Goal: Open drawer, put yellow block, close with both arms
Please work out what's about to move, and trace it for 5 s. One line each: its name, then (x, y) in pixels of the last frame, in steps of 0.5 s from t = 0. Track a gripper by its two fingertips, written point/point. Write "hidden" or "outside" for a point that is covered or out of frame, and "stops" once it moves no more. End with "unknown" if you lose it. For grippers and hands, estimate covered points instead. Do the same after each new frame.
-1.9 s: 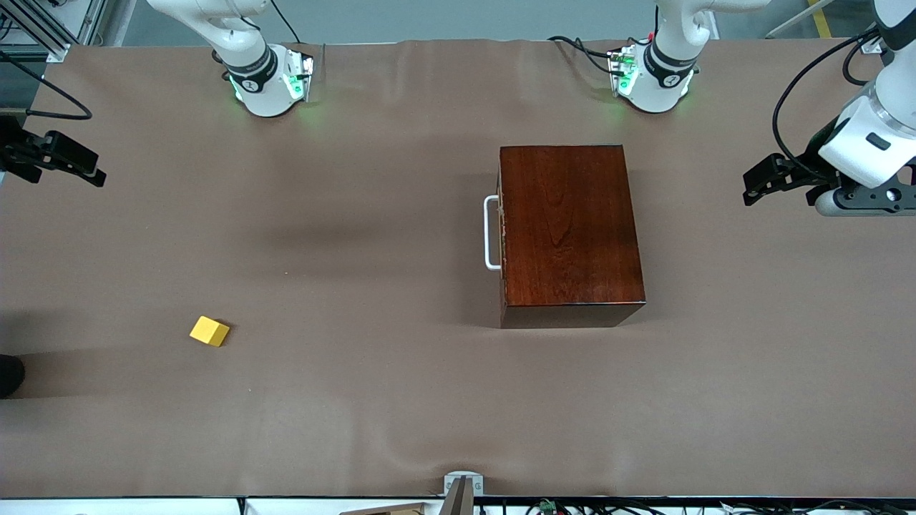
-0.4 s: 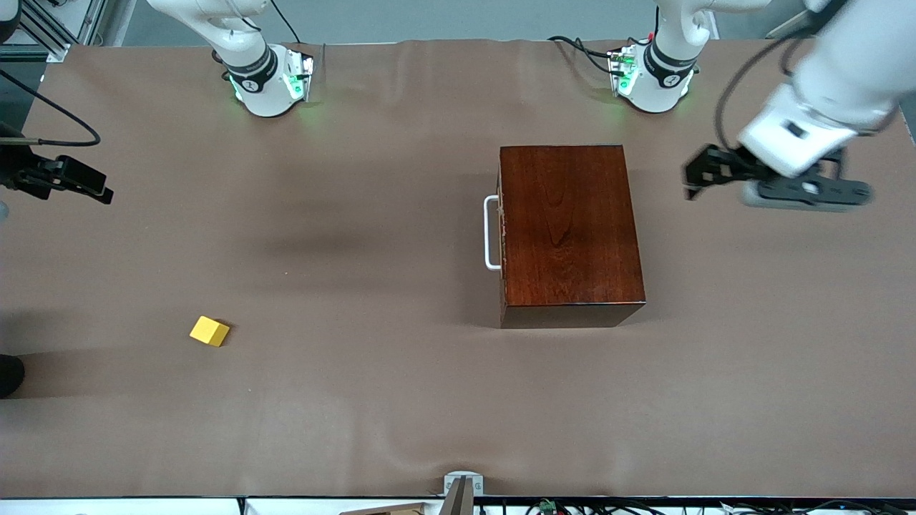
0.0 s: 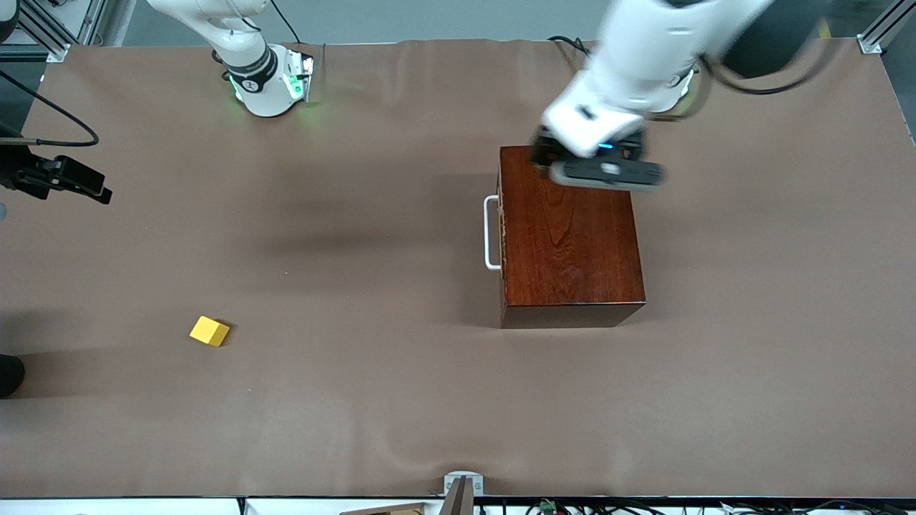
wooden drawer with white handle: (555, 233) (555, 233) (555, 233) (555, 233) (555, 233) (555, 233) (550, 233) (541, 233) (528, 233) (516, 233) (507, 233)
robot's left gripper: (541, 174)/(597, 179) (435, 158)/(482, 154) (445, 197)/(486, 192) (435, 219)/(475, 218) (451, 229)/(490, 228) (452, 230)/(490, 228) (445, 233)/(484, 231) (432, 236)/(471, 233) (412, 234)/(451, 232) (406, 233)/(445, 233) (399, 232)/(439, 233)
robot's right gripper: (49, 194)/(107, 198) (49, 193)/(107, 198) (54, 198)/(111, 202) (81, 217)/(134, 221) (125, 250)/(173, 253) (127, 298)/(172, 303) (136, 312)/(173, 325) (163, 321)/(195, 338) (181, 318)/(211, 337) (190, 321)/(217, 338) (199, 319)/(218, 326)

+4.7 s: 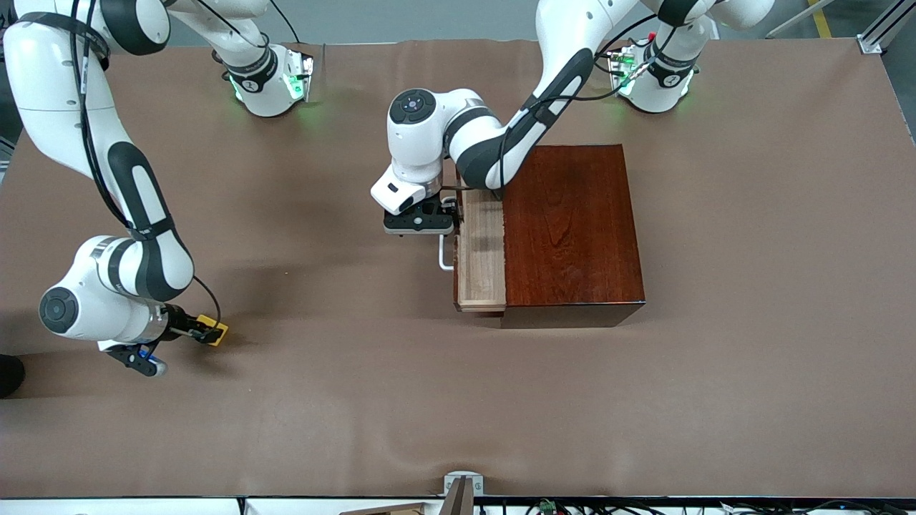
yellow block: (209, 332) (201, 330) (192, 328) (178, 330) (166, 332) (166, 335) (226, 327) (312, 309) (374, 282) (424, 255) (454, 242)
robot's left gripper: (403, 233)/(442, 233) (395, 232)/(435, 232) (391, 232)/(432, 232) (385, 231)/(426, 231) (386, 226)/(426, 224) (384, 217)/(427, 215) (491, 191)/(546, 185) (697, 179)/(758, 179) (752, 185)/(811, 187) (747, 204)/(805, 207) (741, 221)/(796, 223)
robot's right gripper: (196, 322)/(217, 333) (198, 318)/(218, 323) (181, 323)/(202, 322) (166, 326)/(188, 319) (152, 336)/(173, 321) (152, 342)/(170, 323) (189, 349)/(202, 324) (304, 322)/(307, 294) (389, 284)/(386, 258) (435, 255)/(431, 231) (453, 252)/(450, 228)

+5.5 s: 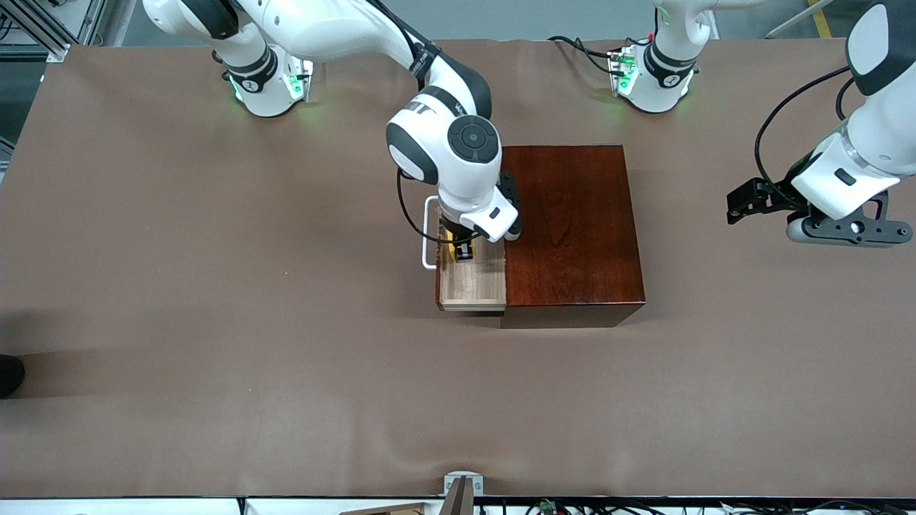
yellow block: (461, 245) (471, 242) (474, 239) (474, 239) (474, 239) (474, 239) (474, 239) (474, 239) (474, 239) (474, 239) (485, 240)
robot's left gripper: (732, 220)/(788, 223) (740, 221)/(796, 224) (740, 221)/(796, 224) (745, 221)/(803, 222) (725, 208)/(782, 210) (623, 170)/(678, 185) (511, 102)/(544, 145) (407, 178)/(416, 221) (410, 221)/(409, 258) (422, 227)/(423, 265) (442, 230)/(443, 268)
robot's right gripper: (459, 256)/(456, 233) (467, 252)/(465, 229) (470, 256)/(468, 228) (465, 252)/(465, 212) (391, 263)/(409, 221) (224, 291)/(267, 253) (77, 237)/(138, 212) (22, 192)/(82, 180) (36, 166)/(92, 167) (22, 166)/(80, 167) (25, 165)/(82, 169)

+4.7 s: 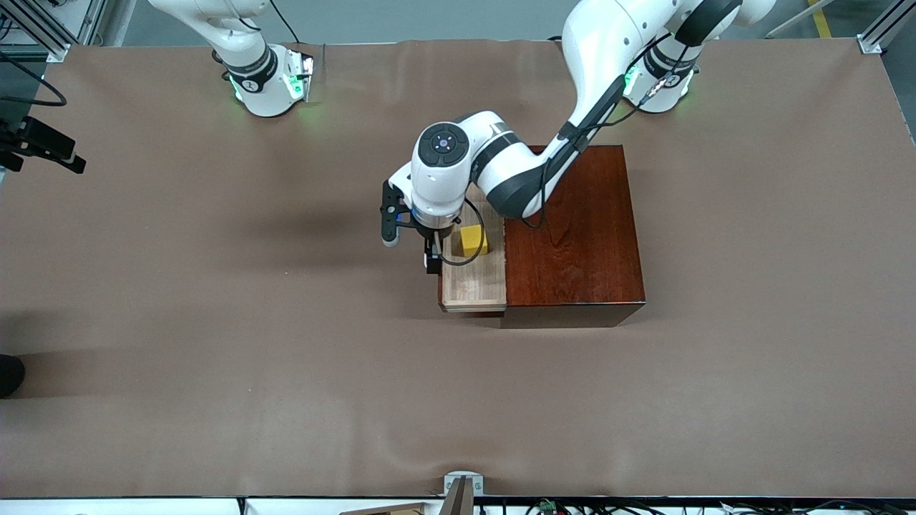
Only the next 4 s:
yellow block: (474, 239) (493, 240) hidden hidden hidden hidden hidden hidden hidden
wooden drawer with white handle: (495, 233) (520, 233) (534, 233) (545, 233) (555, 233) stops
robot's left gripper: (431, 229)/(432, 267) (453, 229)/(453, 266) (488, 226)/(488, 264) (495, 226)/(497, 264) (467, 222)/(489, 253) (528, 189)/(583, 200) (693, 195)/(754, 189) (762, 198)/(818, 196) (748, 203)/(807, 204)
robot's right gripper: (23, 166)/(81, 168) (26, 169)/(84, 172) (67, 197)/(124, 198) (48, 182)/(107, 183) (31, 180)/(90, 183) (33, 180)/(91, 183) stops

